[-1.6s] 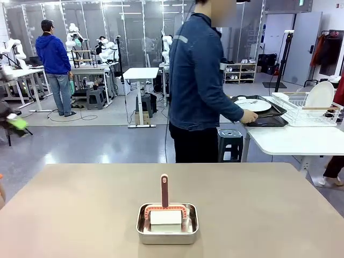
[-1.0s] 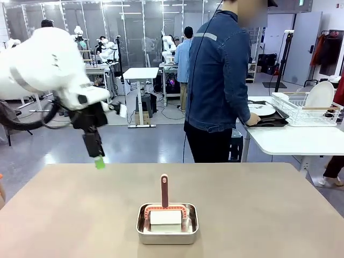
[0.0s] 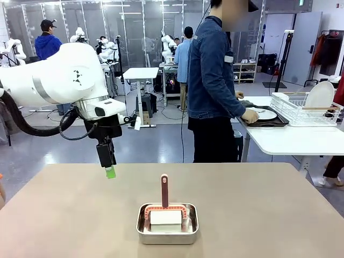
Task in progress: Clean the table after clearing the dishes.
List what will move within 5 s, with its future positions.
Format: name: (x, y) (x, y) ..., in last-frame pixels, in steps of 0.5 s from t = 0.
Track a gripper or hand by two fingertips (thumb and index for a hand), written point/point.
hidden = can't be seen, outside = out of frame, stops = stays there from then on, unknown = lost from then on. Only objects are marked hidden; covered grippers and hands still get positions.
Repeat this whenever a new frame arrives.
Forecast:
pink lint roller: (166, 207) (166, 207) (166, 207) (166, 207) (166, 207) (166, 207) (166, 207) (166, 205) (160, 175) (137, 172) (132, 170)
dark gray cloth: (243, 103) (241, 103) (239, 102) (247, 86) (257, 85) (260, 82) (257, 85) hidden hidden hidden hidden
metal utensil: (279, 117) (279, 117) (279, 117) (267, 93) (266, 84) (264, 78) (259, 80) (266, 80) (282, 89) (290, 94) (288, 100)
hand on the left: (258, 114)/(256, 120) (269, 115)/(269, 120) (280, 116)/(282, 119) (269, 94)/(271, 97) (258, 87)/(259, 91) (256, 85)/(257, 89) (256, 83)/(258, 88) (265, 83)/(266, 87) (284, 83)/(284, 88) (284, 91)/(283, 96) (272, 101)/(268, 105)
hand on the right: (242, 96)/(242, 99) (240, 98)/(239, 101) (237, 100)/(237, 103) outside (257, 80)/(259, 83) (259, 77)/(262, 79) (253, 80)/(256, 82) outside outside outside outside
robot's left gripper: (111, 177)/(114, 165) (139, 176)/(141, 163) (157, 174)/(159, 162) (161, 181)/(163, 169) (164, 191)/(166, 178) (168, 197)/(168, 193) (167, 196)/(167, 195) (166, 196)/(166, 193) (164, 161)/(162, 158) (131, 154)/(126, 154) (130, 158)/(125, 159)

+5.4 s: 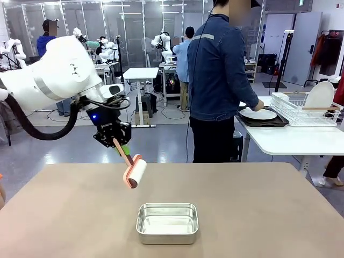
pink lint roller: (132, 167) (129, 173) (128, 183) (120, 187) (95, 186) (63, 185) (47, 175) (42, 158) (41, 155) (41, 157) (67, 157)
white plate: (259, 114) (259, 114) (259, 114) (259, 114) (259, 114) (259, 114) (259, 114) (259, 114) (259, 114) (258, 107) (259, 100)
dark gray cloth: hidden (252, 85) (260, 89) (260, 83) (258, 80) hidden hidden hidden hidden (260, 91) (264, 91)
metal utensil: (254, 111) (259, 91) (262, 87) (263, 84) (259, 79) (270, 76) (280, 85) (282, 99) (283, 105) stops
hand on the left: (260, 108)/(255, 111) (262, 90)/(261, 94) (258, 85)/(258, 89) (260, 82)/(260, 86) (256, 80)/(256, 84) (268, 78)/(269, 81) (278, 85)/(278, 89) (277, 99)/(275, 104) (268, 111)/(266, 116) (259, 104)/(257, 109) (257, 96)/(255, 100)
robot's left gripper: (129, 154)/(124, 155) (123, 160)/(119, 162) (120, 172)/(117, 174) (113, 177)/(110, 179) (88, 176)/(85, 179) (52, 172)/(47, 174) (39, 168)/(33, 169) (36, 139)/(31, 140) (37, 144)/(31, 144) (37, 142)/(31, 143) (53, 134)/(48, 134)

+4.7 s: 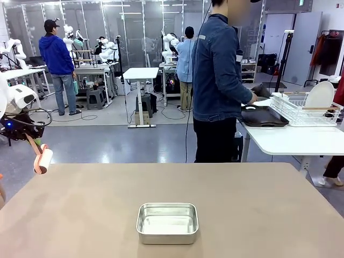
pink lint roller: (41, 156) (84, 158) (123, 163) (144, 180) (165, 196) (173, 205) (169, 205) stops
white plate: (257, 102) (260, 99) (264, 96) (270, 95) (276, 93) (314, 73) (323, 98) (314, 99) stops
dark gray cloth: (260, 91) (267, 91) (273, 90) (271, 90) (270, 89) hidden hidden hidden hidden (245, 103) (245, 103)
hand on the left: (256, 97)/(255, 102) (257, 95)/(256, 100) (259, 93)/(258, 98) (264, 93)/(262, 98) (269, 93)/(267, 97) (314, 75)/(312, 81) (327, 81)/(324, 88) (325, 83)/(327, 89) (274, 110)/(272, 114) (224, 136)/(217, 139) (229, 135)/(221, 139)
hand on the right: outside outside (263, 91)/(266, 91) (262, 89)/(266, 89) (261, 88)/(265, 87) outside outside outside outside (240, 99)/(243, 101) outside
robot's left gripper: (37, 142)/(31, 143) (81, 129)/(76, 128) (131, 153)/(129, 149) (173, 185)/(172, 180) (176, 187)/(176, 182) (178, 193)/(178, 189) (174, 194)/(174, 190) (171, 195)/(171, 192) (170, 195)/(170, 182) (172, 191)/(172, 178) (170, 190)/(170, 176)

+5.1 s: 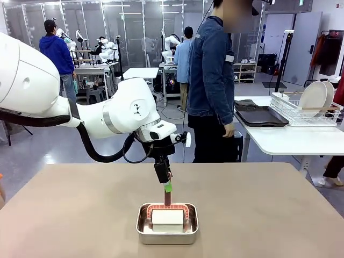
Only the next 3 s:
hand on the left: (233, 133)/(225, 138) (232, 134)/(224, 138) (216, 135)/(208, 139) (181, 138)/(178, 142) (137, 141)/(135, 145) (132, 145)/(131, 150) (146, 151)/(144, 156)
hand on the right: outside outside (225, 124)/(225, 127) (217, 133)/(219, 137) (192, 142)/(193, 147) (180, 148)/(182, 153) (201, 154)/(202, 160)
robot's left gripper: (170, 190)/(171, 177) (171, 191)/(171, 177) (170, 153)/(163, 151) (109, 100)/(105, 117) outside outside outside

